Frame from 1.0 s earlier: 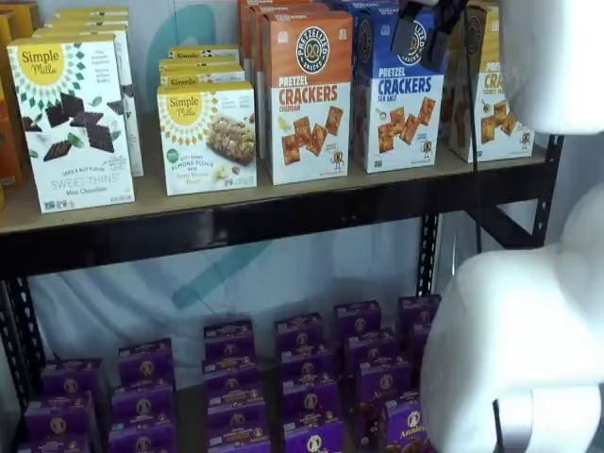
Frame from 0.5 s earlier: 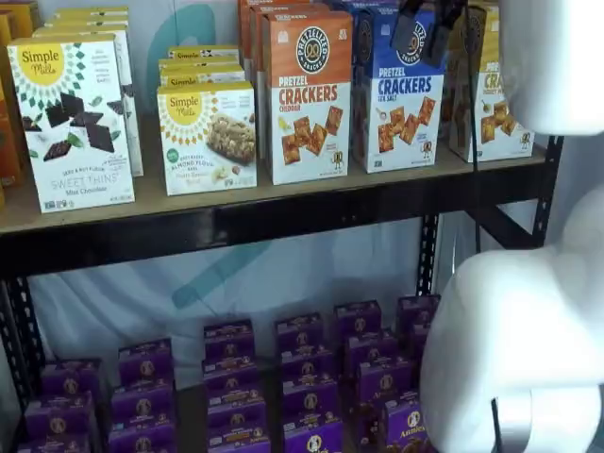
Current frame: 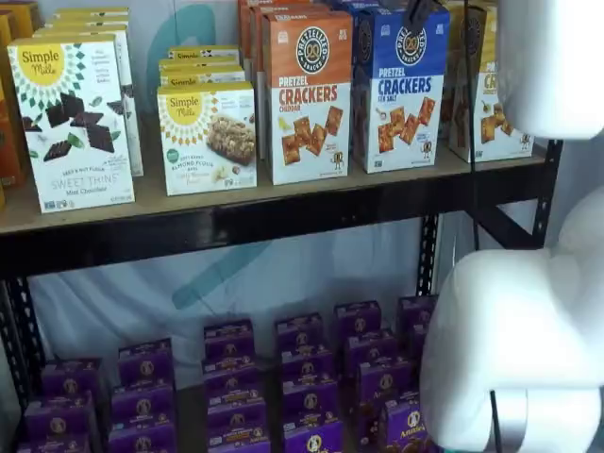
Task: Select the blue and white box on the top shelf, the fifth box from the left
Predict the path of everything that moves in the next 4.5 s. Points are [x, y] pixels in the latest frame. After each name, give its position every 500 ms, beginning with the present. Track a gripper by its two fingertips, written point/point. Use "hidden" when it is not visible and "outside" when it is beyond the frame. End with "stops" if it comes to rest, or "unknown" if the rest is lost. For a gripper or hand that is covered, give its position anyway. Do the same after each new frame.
blue and white pretzel cracker box: [400, 91] [400, 91] [400, 91] [400, 91] [400, 91] [401, 91] [403, 92] [406, 91] [411, 90] [417, 89]
black robot gripper: [412, 30]/[416, 21] [401, 26]/[405, 17] [389, 22]/[394, 14] [397, 34]/[400, 24] [405, 43]/[403, 31] [413, 50]/[406, 39] [414, 55]/[407, 43] [414, 57]/[407, 45] [420, 53]/[411, 42] [425, 50]/[415, 39]

